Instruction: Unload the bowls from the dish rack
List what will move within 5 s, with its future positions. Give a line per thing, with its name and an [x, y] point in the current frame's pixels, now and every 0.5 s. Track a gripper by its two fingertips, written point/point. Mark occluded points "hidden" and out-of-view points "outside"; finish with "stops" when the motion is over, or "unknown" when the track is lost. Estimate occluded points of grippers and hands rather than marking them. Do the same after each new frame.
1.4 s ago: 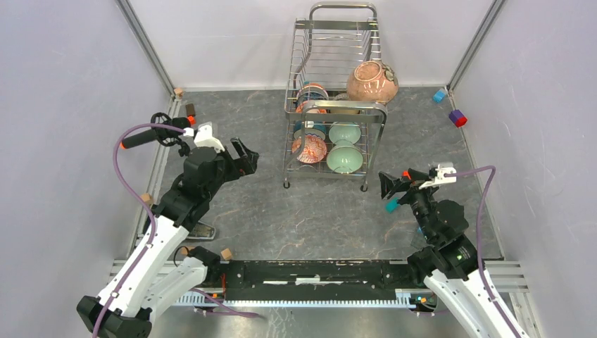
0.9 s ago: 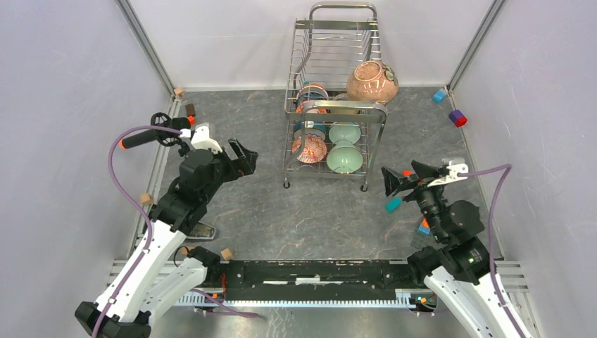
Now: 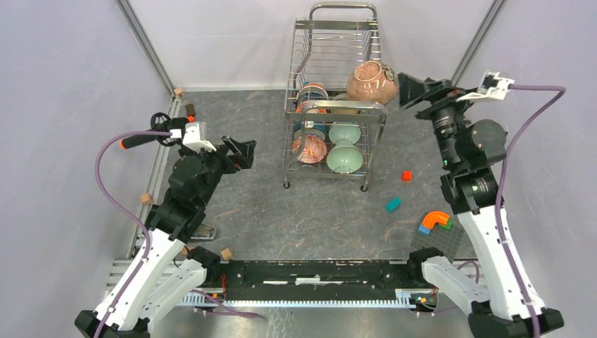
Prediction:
brown floral ceramic bowl: [372, 83] [372, 83] [372, 83] [372, 83] [372, 83] [372, 83] [372, 83] [372, 82] [373, 80] [375, 76] [368, 71]
robot's right gripper: [404, 73]/[428, 78] [411, 102]/[408, 109] [410, 102]/[403, 101] [403, 96]/[396, 97] [399, 90]/[391, 92] [398, 87]/[390, 90] [397, 84]/[391, 86] [391, 79]/[385, 81] [388, 75]/[384, 76] [385, 69]/[383, 69] [376, 64]/[375, 65]

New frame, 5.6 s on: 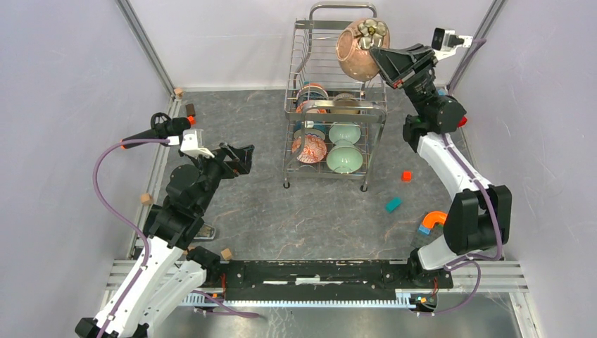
brown floral ceramic bowl: [363, 49] [353, 60] [326, 125] [325, 172] [333, 208] [330, 218] [326, 222] stops
robot's left gripper: [227, 147]/[251, 145] [225, 147]/[250, 144] [222, 151]/[247, 147] [219, 154]/[244, 148] [211, 161]/[239, 156] [230, 185]/[254, 178] [246, 209]/[270, 203] [246, 210]/[271, 205] [241, 203]/[267, 199] [239, 197]/[264, 192] [265, 215]/[288, 213]
robot's right gripper: [371, 47]/[370, 47] [354, 63]/[355, 62] [316, 141]/[318, 138] [303, 213]/[304, 211] [321, 228]/[321, 226] [321, 236]/[321, 234] [317, 242]/[318, 240] [318, 245]/[318, 242] [316, 251]/[318, 238] [309, 246]/[319, 222] [338, 220]/[353, 212]

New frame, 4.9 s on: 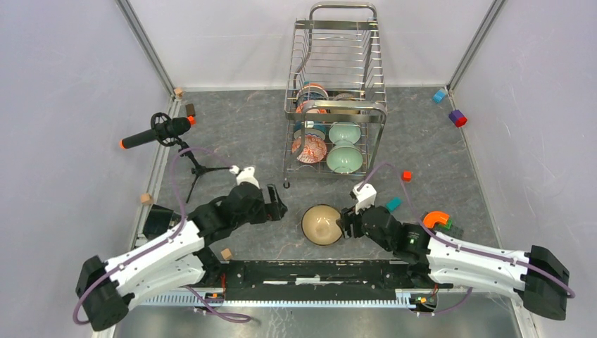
brown floral ceramic bowl: [323, 224] [323, 224] [324, 227] [326, 232] [325, 235] [323, 236] [316, 239] [293, 228] [276, 204] [265, 179] [255, 154]
robot's left gripper: [262, 211]/[286, 208] [276, 221]/[301, 223] [286, 222]/[311, 226] [290, 227]/[314, 232] [296, 234]/[310, 237] [302, 236]/[304, 236] [298, 236]/[298, 236] [271, 224]/[271, 224] [245, 197]/[245, 197] [237, 174]/[237, 174] [235, 155]/[235, 155]
robot's right gripper: [337, 220]/[352, 211] [337, 219]/[346, 215] [338, 221]/[340, 220] [338, 221]/[339, 221] [336, 223]/[337, 222] [334, 224]/[335, 224] [325, 228]/[339, 217] [326, 227]/[341, 211] [328, 235]/[343, 219] [328, 237]/[342, 221] [325, 232]/[338, 216]

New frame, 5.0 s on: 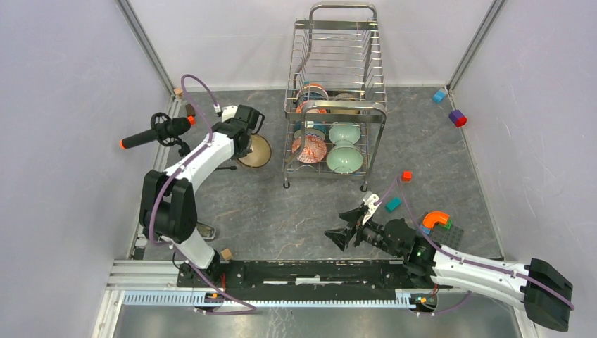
brown floral ceramic bowl: [254, 151] [265, 138] [259, 140] stops
robot's left gripper: [235, 155]/[235, 155] [247, 146]/[247, 146] [244, 150]/[244, 150] [244, 151]/[248, 148] [240, 152]/[254, 141] [242, 145]/[261, 133] [240, 129]/[267, 119] [237, 157]/[266, 158] [238, 160]/[265, 162] [248, 164]/[274, 169] [249, 164]/[275, 172]
robot's right gripper: [325, 231]/[338, 215] [326, 228]/[340, 212] [328, 226]/[343, 212] [328, 228]/[343, 213] [329, 228]/[343, 213] [331, 228]/[347, 213] [335, 227]/[354, 212] [341, 216]/[364, 204] [358, 192]/[385, 186] [374, 171]/[402, 171] [367, 170]/[392, 169]

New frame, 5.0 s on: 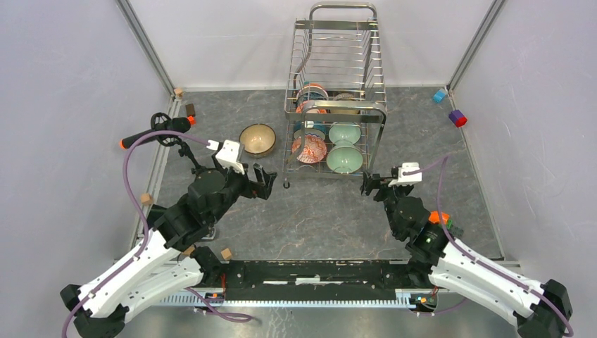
metal dish rack: [335, 99] [338, 96] [340, 94] [340, 94] [340, 94] [340, 94] [340, 94] [345, 95] [358, 97] [369, 97] [375, 97]
robot's left gripper: [249, 164]/[276, 172] [251, 165]/[277, 173] [251, 165]/[277, 173] [250, 165]/[276, 173] [247, 165]/[274, 172] [243, 164]/[270, 171] [241, 165]/[269, 171] [241, 165]/[269, 171] [242, 165]/[270, 171] [248, 165]/[276, 171] [284, 133]/[310, 136]
robot's right gripper: [365, 170]/[391, 168] [375, 161]/[397, 164] [390, 158]/[410, 164] [346, 187]/[363, 176] [317, 191]/[336, 181] [293, 162]/[313, 155] [291, 150]/[305, 149] [302, 149]/[305, 149] [332, 158]/[334, 158] [357, 160]/[360, 160] [369, 161]/[372, 162]

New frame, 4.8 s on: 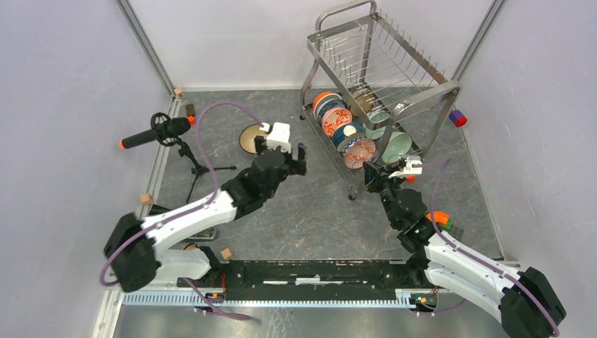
metal dish rack: [375, 97] [375, 97] [375, 97] [375, 98] [375, 99] [374, 104] [374, 110] [374, 113] [371, 115] [366, 114] [361, 113]
robot's left gripper: [277, 147]/[304, 152] [287, 101]/[310, 103] [294, 89]/[317, 92] [298, 81]/[315, 84] [305, 87]/[312, 88] [298, 99]/[305, 101] [292, 116]/[299, 118] [292, 128]/[298, 130] [291, 140]/[297, 141] [290, 149]/[296, 151] [287, 152]/[294, 152]
robot's right gripper: [367, 161]/[370, 161] [368, 164]/[376, 164] [366, 170]/[380, 170] [362, 178]/[378, 177] [363, 180]/[379, 178] [366, 180]/[384, 179] [377, 178]/[394, 178] [391, 175]/[401, 177] [400, 170]/[409, 173] [406, 167]/[414, 170] [406, 155]/[415, 158]

